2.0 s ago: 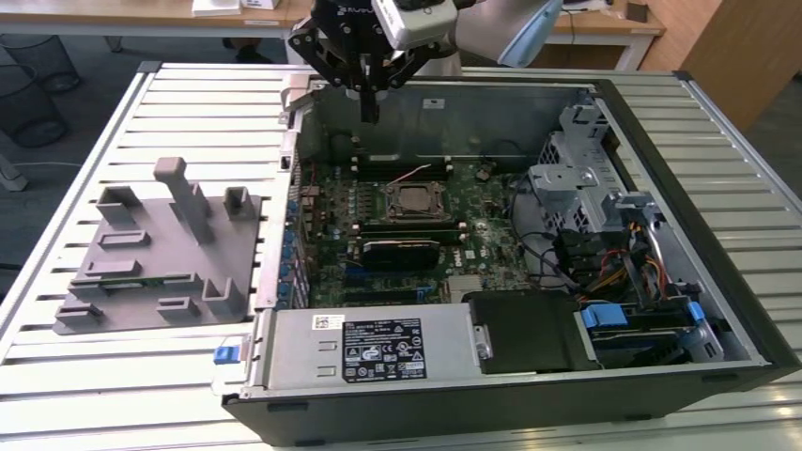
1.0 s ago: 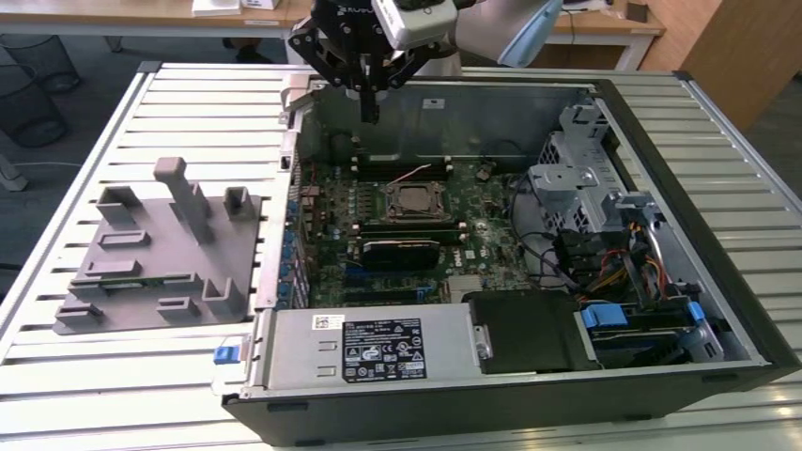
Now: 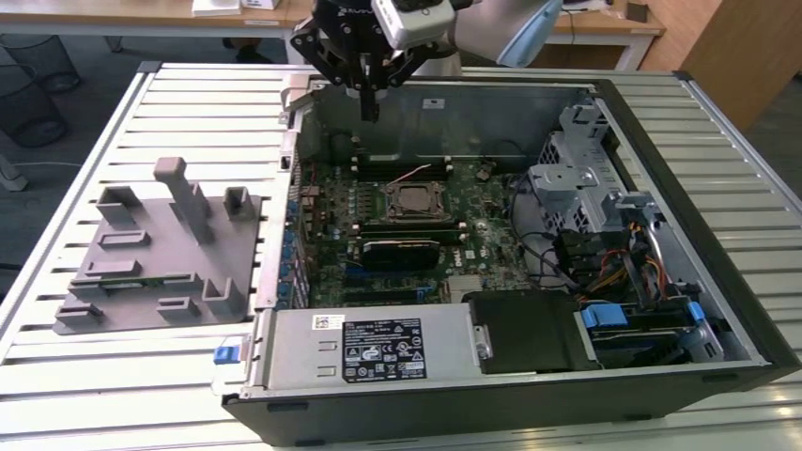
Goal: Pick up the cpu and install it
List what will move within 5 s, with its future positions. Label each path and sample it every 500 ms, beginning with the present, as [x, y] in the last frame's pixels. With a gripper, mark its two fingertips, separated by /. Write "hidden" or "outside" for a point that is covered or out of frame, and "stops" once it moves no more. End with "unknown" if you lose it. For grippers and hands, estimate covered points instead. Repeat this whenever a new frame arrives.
gripper: [370, 126]/[369, 126] [370, 129]/[369, 129] [370, 129]/[369, 129] [370, 128]/[370, 128] [372, 132]/[371, 132] [373, 134]/[373, 134] [376, 133]/[376, 133] [379, 133]/[379, 133] [382, 136]/[381, 136] [383, 143]/[382, 143] [383, 147]/[383, 147]

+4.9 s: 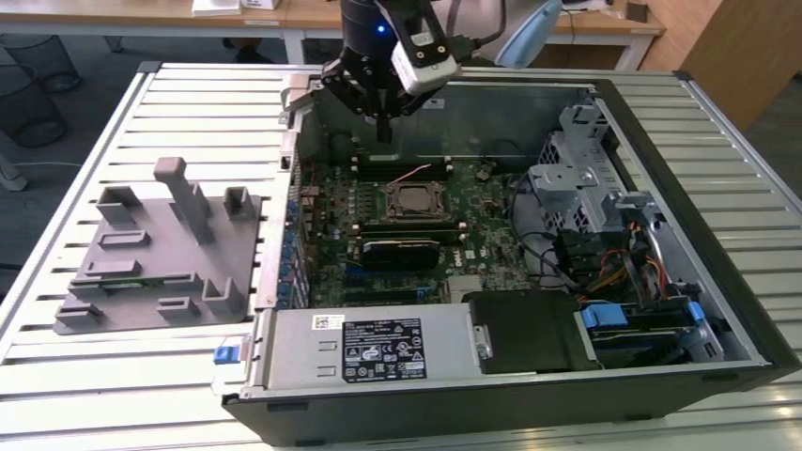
gripper: [383, 147]/[383, 147] [384, 147]/[384, 147] [384, 147]/[384, 147] [384, 147]/[384, 147] [384, 149]/[384, 149] [385, 153]/[385, 153] [386, 157]/[385, 157] [388, 157]/[387, 157] [390, 159]/[389, 159] stops

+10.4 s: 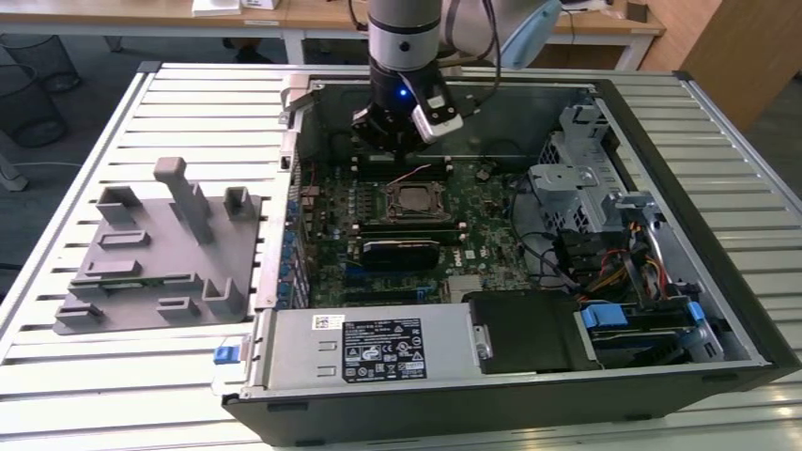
gripper: [398, 176]/[398, 176] [400, 176]/[399, 176] [401, 176]/[400, 176] [402, 177]/[401, 177] [404, 177]/[404, 177] [406, 178]/[405, 178] [407, 179]/[407, 179] [410, 180]/[409, 180] [412, 181]/[412, 181] stops

